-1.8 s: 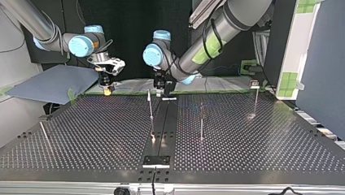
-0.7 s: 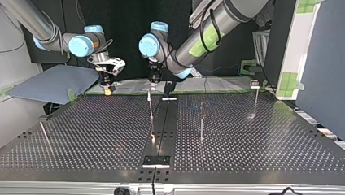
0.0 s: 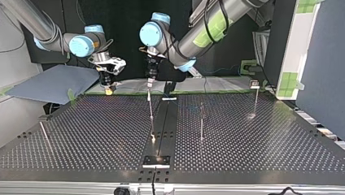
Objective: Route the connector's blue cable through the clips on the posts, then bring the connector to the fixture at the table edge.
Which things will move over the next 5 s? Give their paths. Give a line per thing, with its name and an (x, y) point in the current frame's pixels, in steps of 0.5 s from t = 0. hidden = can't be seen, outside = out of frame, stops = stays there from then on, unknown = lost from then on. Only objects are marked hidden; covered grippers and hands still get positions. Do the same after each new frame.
small black connector: (111, 92) (111, 92) (111, 91) (111, 91) (111, 92) (106, 96) (91, 102) (68, 104) (51, 101) (44, 104) (43, 108)
thin blue cable: (184, 105) (184, 105) (185, 105) (185, 106) (184, 105) (181, 103) (174, 99) (165, 95) (158, 94) (154, 94) (153, 94)
robot's left gripper: (151, 83) (152, 82) (157, 80) (162, 77) (169, 71) (178, 60) (185, 51) (193, 40) (200, 32) (203, 35) (206, 36)
robot's right gripper: (111, 90) (110, 90) (111, 90) (112, 90) (111, 90) (107, 96) (94, 102) (65, 104) (50, 100) (43, 103) (44, 108)

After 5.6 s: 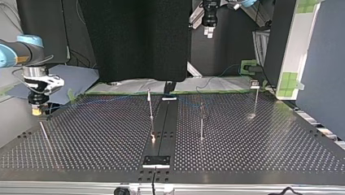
small black connector: (40, 111) (44, 111) (47, 112) (44, 112) (43, 113) (44, 114) stops
robot's right gripper: (40, 110) (41, 111) (48, 111) (43, 111) (43, 113) (44, 114) (44, 115) stops

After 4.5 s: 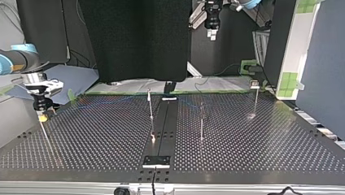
robot's left gripper: (211, 38) (211, 38) (212, 37) (212, 37) (212, 37) (212, 38) (212, 38) (212, 38) (211, 39) (204, 45) (204, 45)
robot's right gripper: (47, 116) (46, 116) (45, 117) (43, 117) (39, 116) (35, 115) (34, 108) (37, 106) (50, 101) (68, 95) (86, 92)

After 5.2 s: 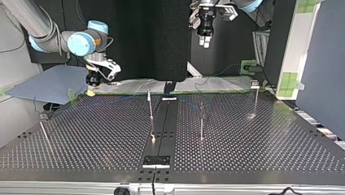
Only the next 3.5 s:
robot's left gripper: (204, 45) (204, 46) (207, 47) (212, 48) stops
robot's right gripper: (93, 90) (106, 87) (120, 82) (129, 76) stops

